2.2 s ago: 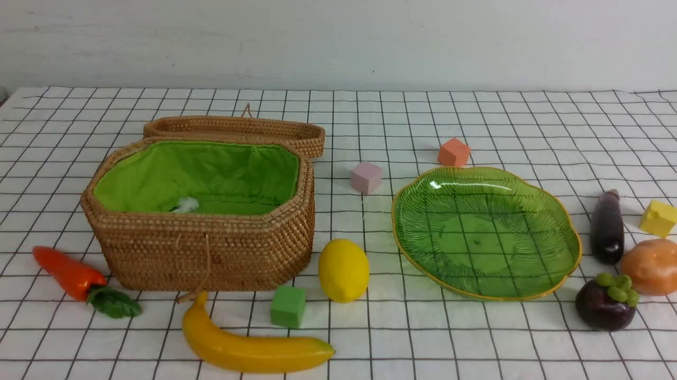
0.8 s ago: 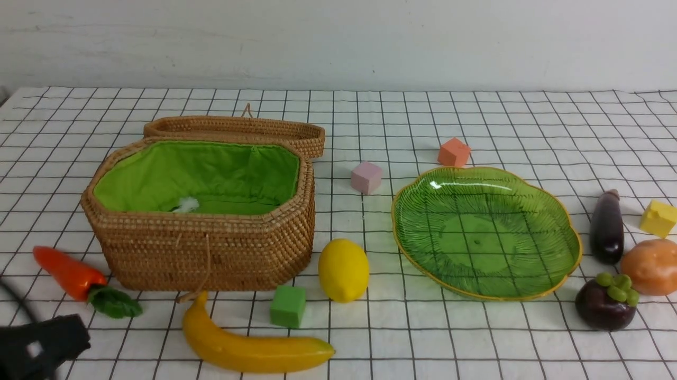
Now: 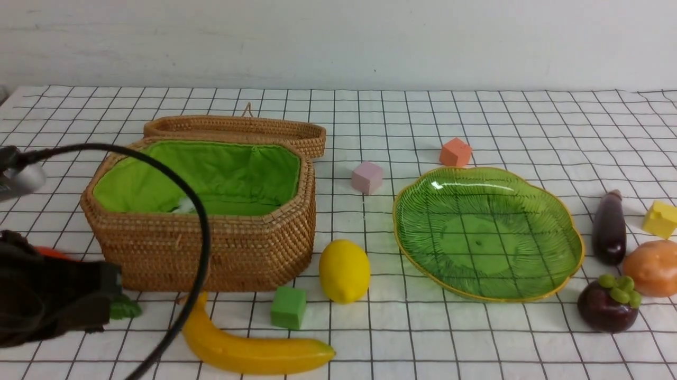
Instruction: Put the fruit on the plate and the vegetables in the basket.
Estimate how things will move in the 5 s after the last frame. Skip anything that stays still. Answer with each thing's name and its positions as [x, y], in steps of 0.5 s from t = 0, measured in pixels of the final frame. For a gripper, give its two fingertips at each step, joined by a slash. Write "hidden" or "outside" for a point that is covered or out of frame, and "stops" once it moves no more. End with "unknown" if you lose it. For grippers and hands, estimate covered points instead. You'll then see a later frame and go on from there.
orange carrot with green leaves: [81, 281] [81, 281] [81, 281] [81, 281] [81, 281] [43, 305] [19, 197] [126, 146] [200, 162] [220, 209] [220, 209]
robot's left gripper: [99, 310]/[99, 310] [18, 269]/[18, 269] [30, 261]/[38, 253] [33, 278]/[65, 248] [47, 278]/[81, 253] [21, 290]/[45, 277] outside [210, 95]/[229, 111] [218, 128]/[227, 162] [220, 126]/[238, 148] [221, 350]/[221, 350]

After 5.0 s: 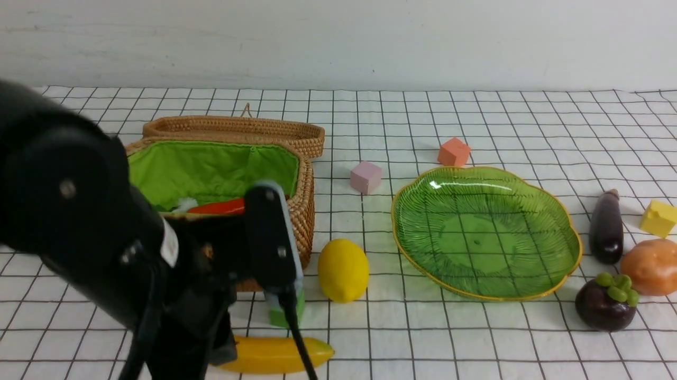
yellow banana: [249, 347] [295, 321] [342, 294] [410, 251] [478, 235] [479, 250] stops
yellow lemon: [344, 270] hidden hidden hidden [344, 270] [344, 270] [344, 270] [344, 270] [355, 277] [368, 285] [373, 296]
robot's left gripper: [221, 350]/[221, 350] [254, 332]/outside [241, 371]/outside [430, 225]/[440, 257] [516, 225]/[527, 251] [497, 234]/[530, 274] [412, 235]/[413, 236] [327, 255]/[379, 277] [326, 257]/[371, 279] [354, 269]/[394, 300] [360, 285]/[398, 313]

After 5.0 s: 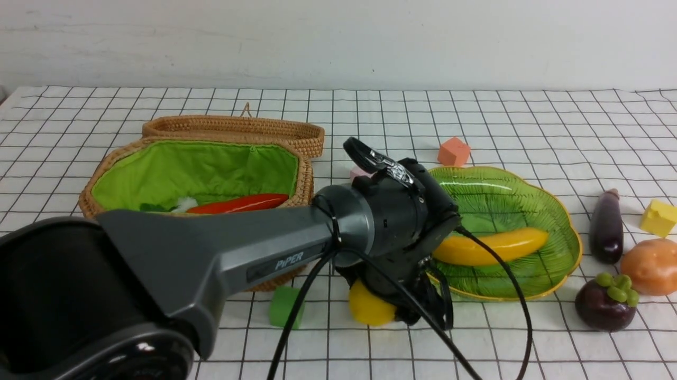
yellow banana: [478, 247] [478, 247] [480, 254] [482, 260] stops
yellow lemon: [373, 296] [425, 201] [437, 196] [447, 193] [448, 195] [450, 196] [452, 199] [456, 202] [457, 200] [453, 198] [451, 198]
dark purple mangosteen: [607, 303] [607, 303] [607, 303] [607, 303] [607, 303] [607, 303] [605, 302] [605, 290] [567, 224] [524, 196] [496, 193]
robot's left gripper: [360, 285]/[398, 313] [413, 182]/[456, 211] [475, 177]/[515, 214] [462, 148]/[495, 167] [346, 169]/[346, 169] [178, 262]/[178, 262] [139, 224]/[139, 224] [137, 231]/[137, 231] [136, 188]/[136, 188] [138, 170]/[138, 170] [138, 170]/[138, 170]
robot's right gripper: outside outside outside outside [672, 271]/outside [614, 285]/[658, 288] [575, 303]/[624, 307] [574, 311]/[621, 313] [531, 206]/[575, 209] [523, 192]/[573, 196] outside

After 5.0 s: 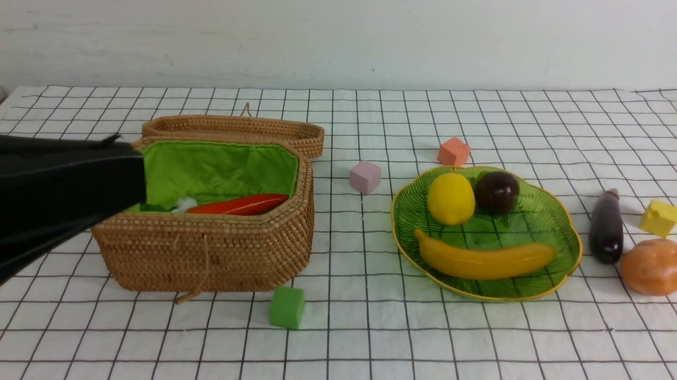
orange-brown potato: [653, 267] [657, 270] [618, 230] [494, 172] [355, 194] [246, 213] [254, 215] stops
purple eggplant: [607, 228] [607, 228] [607, 228] [607, 228] [607, 228] [607, 228] [607, 228] [615, 220] [616, 219] [502, 194] [347, 159]
robot's left gripper: [138, 170]/[138, 170] [139, 178]/[139, 178] [138, 192]/[138, 192] [15, 194]/[16, 194] [16, 212]/[18, 212] [41, 221]/[43, 221] [116, 217]/[118, 219] [116, 222]/[118, 224] [119, 234]/[121, 236] [116, 248]/[118, 251] outside
robot's right gripper: outside [633, 250]/outside [638, 258]/outside [307, 99]/[351, 104] [175, 143]/[224, 123] [378, 52]/[401, 48] [641, 159]/[647, 160] [593, 238]/[632, 251] [587, 251]/[619, 260] [605, 230]/[639, 238] [383, 133]/[412, 121]

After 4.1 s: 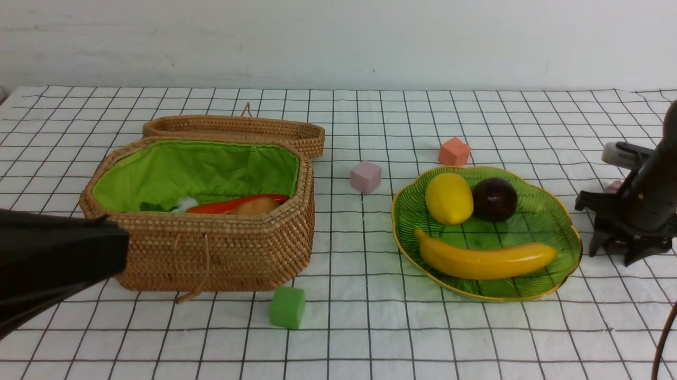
purple eggplant: [616, 220] [461, 185] [306, 150] [199, 142] [221, 208] [224, 216] stops
robot's left gripper: [118, 241]/[120, 243] [106, 236]/[108, 238] outside outside outside outside outside outside outside outside outside
robot's right gripper: [587, 251]/[619, 260] [616, 201]/[653, 209] [288, 139]/[315, 119] [224, 189]/[252, 153] [295, 151]/[322, 126] [597, 275]/[598, 275] outside outside outside stops

